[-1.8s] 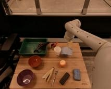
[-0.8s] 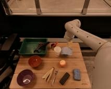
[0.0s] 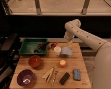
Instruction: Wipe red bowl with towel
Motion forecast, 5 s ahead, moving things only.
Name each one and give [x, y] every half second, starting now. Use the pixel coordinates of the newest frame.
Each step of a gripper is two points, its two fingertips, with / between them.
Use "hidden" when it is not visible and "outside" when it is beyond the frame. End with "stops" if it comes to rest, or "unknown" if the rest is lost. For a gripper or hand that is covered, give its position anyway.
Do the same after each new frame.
light blue towel: [66, 51] [66, 51] [66, 51] [66, 51] [66, 51] [66, 49] [65, 47] [63, 44] [55, 46] [50, 49] [45, 52]
white cup: [57, 51] [57, 51] [57, 51] [57, 51] [57, 51] [56, 50] [58, 49] [63, 48] [65, 48] [66, 48] [66, 48]
blue cup: [65, 54] [65, 54] [65, 54] [65, 54] [65, 53] [63, 53] [64, 54] [68, 56] hidden hidden hidden
robot's right gripper: [69, 47]/[65, 38] [70, 48]/[65, 39] [69, 51]/[65, 42] [70, 53]/[67, 45] [70, 54]/[67, 47] [69, 51]/[68, 49] [69, 47]/[69, 46] [67, 44]/[66, 44] [60, 45]/[60, 44] [59, 45]/[59, 45] [50, 50]/[50, 50]

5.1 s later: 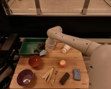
light blue towel: [44, 53] [40, 55] [38, 56] [32, 60] [31, 63] [33, 64] [32, 60] [32, 62] [37, 64] [38, 59] [34, 61]
red bowl: [35, 61] [35, 61] [35, 61] [35, 61] [35, 62] [35, 61] [35, 61] [35, 60] [37, 60] [39, 60] [39, 60]
white cup: [67, 48] [63, 48] [62, 47] hidden [65, 47] [66, 48] hidden [64, 47] hidden [66, 49] hidden
robot's right gripper: [48, 51]/[48, 50] [44, 53]/[44, 52] [43, 54]/[42, 54] [36, 58]/[35, 58] [34, 62]/[34, 61] [37, 62]/[37, 61] [37, 57]/[36, 56] [35, 60]/[34, 60] [41, 62]/[40, 62] [41, 57]/[41, 57] [37, 60]/[37, 59]

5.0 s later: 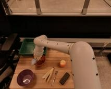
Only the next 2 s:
light blue towel: [34, 61] [38, 61] [39, 61] [39, 62] [39, 63]
robot's right gripper: [37, 60]/[37, 59] [42, 61]/[41, 61] [42, 58]/[42, 58] [38, 60]/[38, 60] [44, 59]/[43, 59]

